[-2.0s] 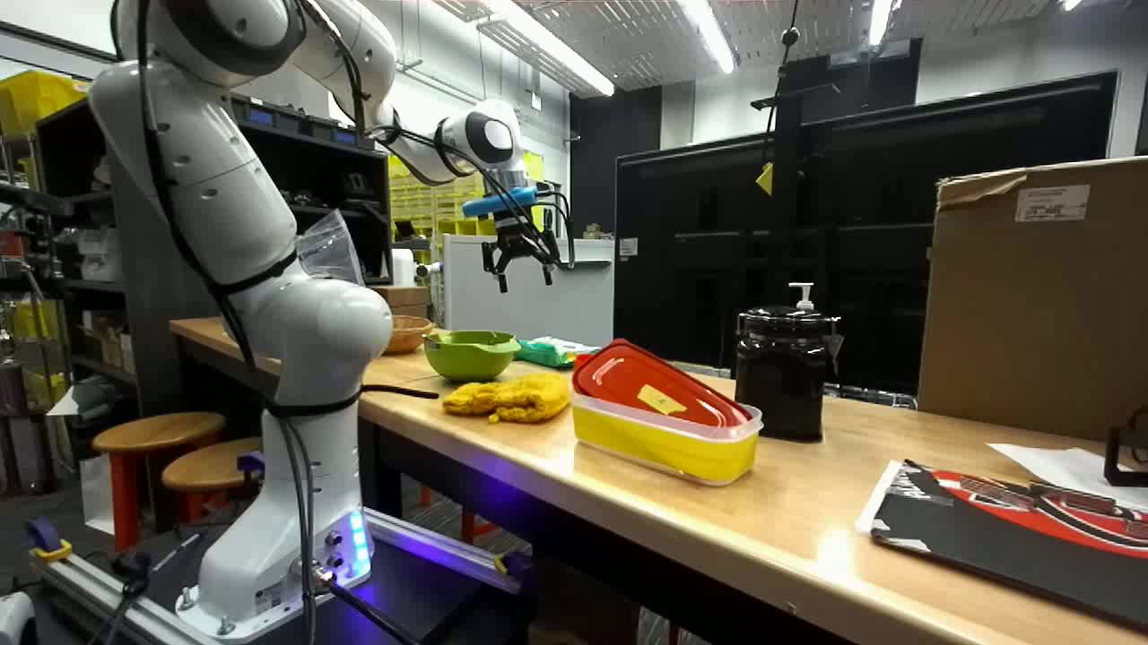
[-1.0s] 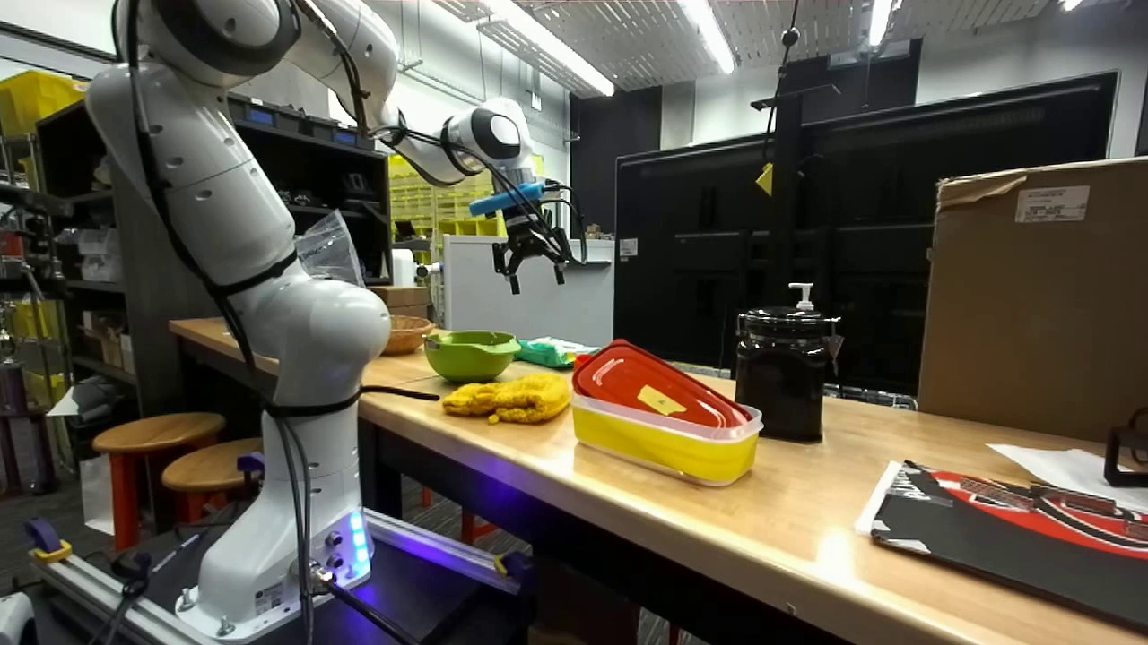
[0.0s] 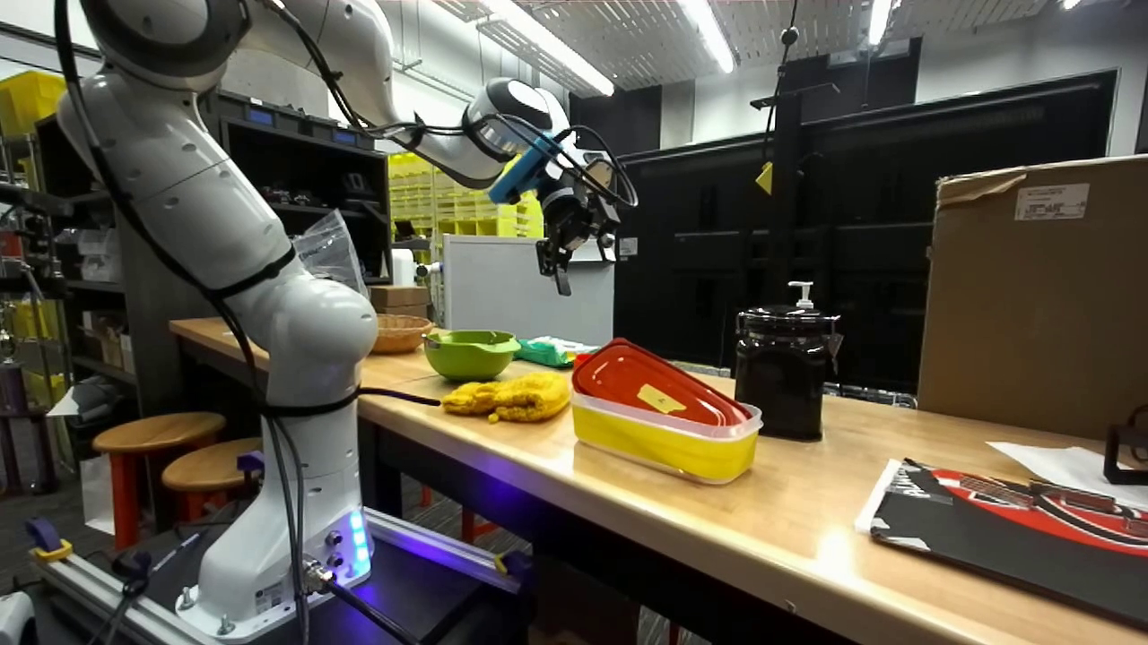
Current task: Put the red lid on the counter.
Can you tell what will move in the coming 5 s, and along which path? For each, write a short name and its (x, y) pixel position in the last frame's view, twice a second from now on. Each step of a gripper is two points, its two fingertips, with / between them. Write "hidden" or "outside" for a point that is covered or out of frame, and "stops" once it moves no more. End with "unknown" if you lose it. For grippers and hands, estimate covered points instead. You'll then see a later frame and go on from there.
red lid: (658, 396) (658, 396) (658, 396) (658, 396) (658, 396) (659, 396) (669, 402) (678, 407) stops
clear container with yellow band: (665, 432) (665, 432) (665, 432) (665, 432) (665, 432) (666, 432) (678, 437) (689, 441) stops
gripper: (609, 263)/(568, 293) (603, 274)/(568, 310) (594, 292)/(560, 330) (600, 303)/(565, 339) (614, 323)/(578, 354) (645, 329)/(606, 363) (658, 346)/(631, 367) (654, 357)/(650, 360) (654, 351)/(651, 354) (652, 322)/(628, 344) (638, 310)/(600, 348)

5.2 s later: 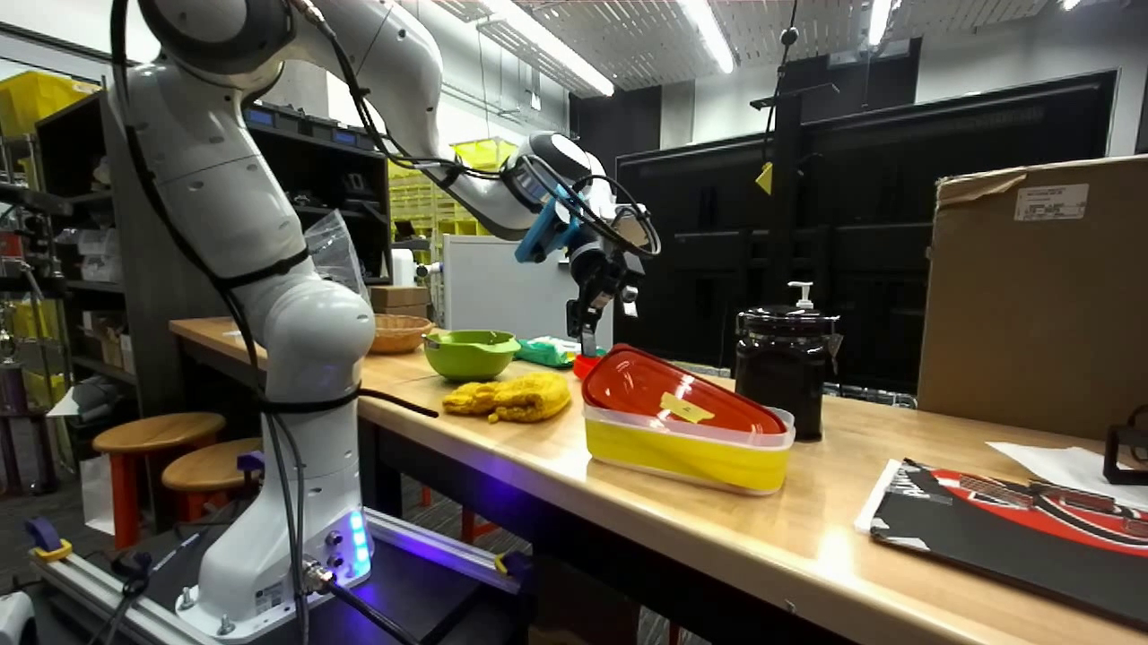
red lid: (680, 405) (680, 405) (680, 405) (684, 404) (691, 404) (696, 398) (685, 374) (671, 348) (653, 306) (642, 299) (641, 299)
gripper: (629, 318)/(592, 354) (625, 326)/(588, 360) (633, 332)/(596, 364) (645, 344)/(605, 373) (653, 354)/(630, 371) (654, 356)/(644, 363) (650, 335)/(645, 340) (634, 299)/(629, 304) (614, 262)/(610, 267) (597, 255)/(592, 260) (610, 258)/(606, 263)

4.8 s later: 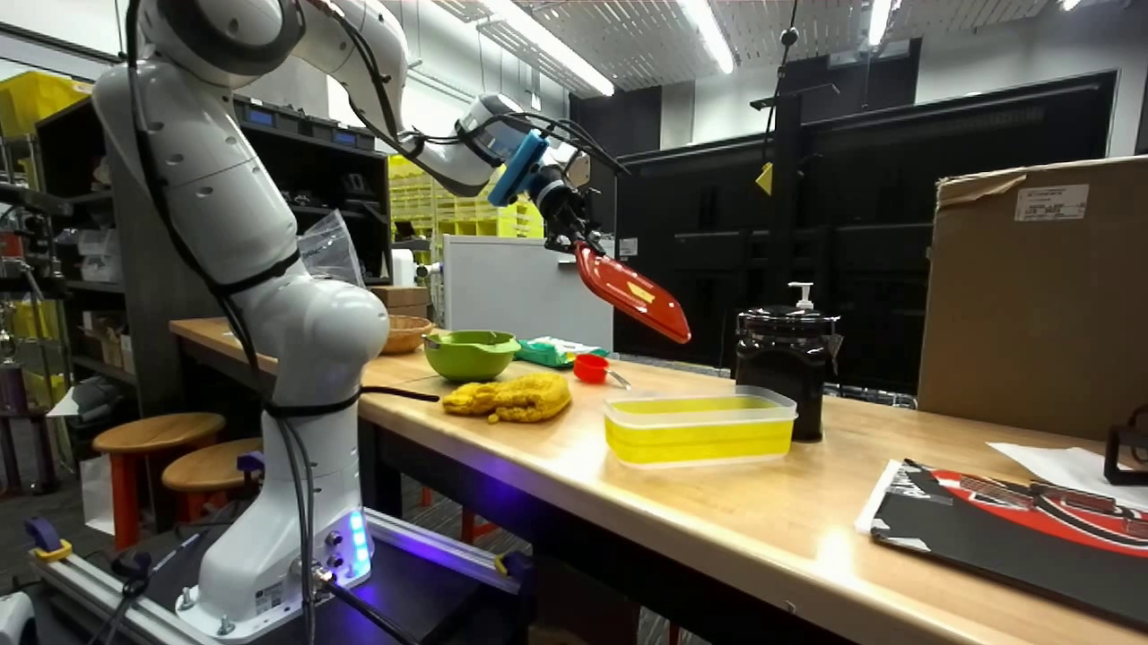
red lid: (635, 294) (650, 307) (660, 321) (666, 335) (676, 344) (674, 352) (665, 359) (656, 366) (662, 380) stops
gripper: (600, 255)/(596, 260) (622, 267)/(618, 271) (633, 287)/(629, 291) (645, 304)/(641, 308) (655, 317)/(651, 321) (652, 333)/(647, 337) (646, 342)/(642, 345) (637, 357)/(631, 359) (640, 362)/(627, 368) (650, 361)/(614, 377) (644, 351)/(600, 368)

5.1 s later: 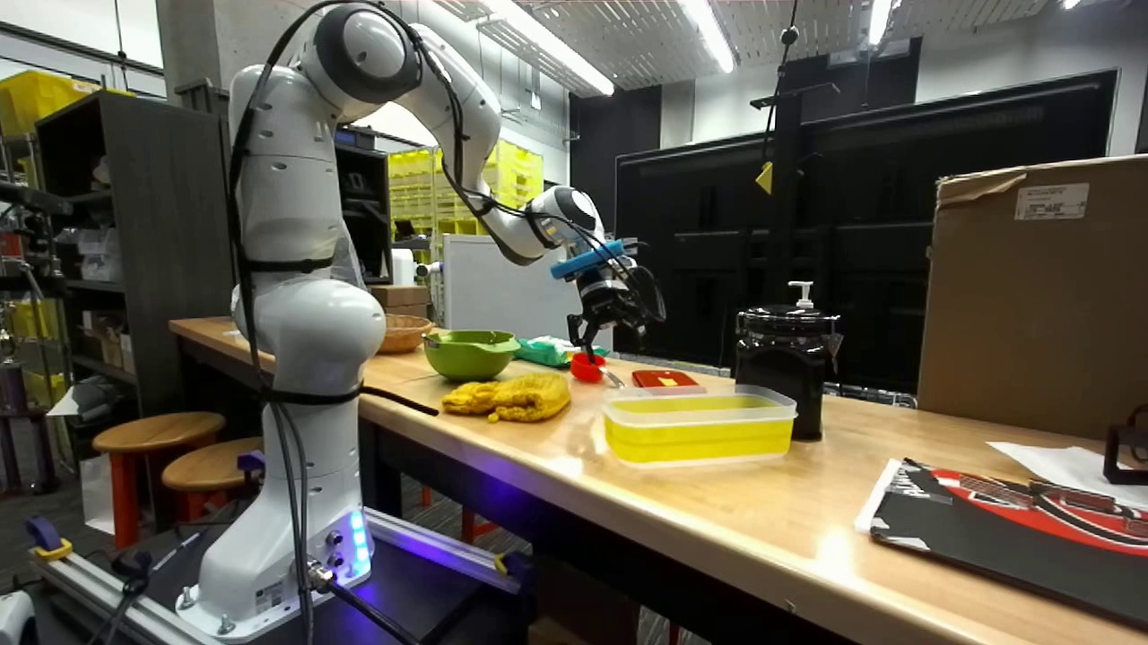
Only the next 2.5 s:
gripper: (640, 349)/(596, 364) (607, 317)/(563, 325) (572, 290)/(528, 295) (544, 276)/(503, 279) (518, 273)/(478, 275) (503, 268)/(461, 271)

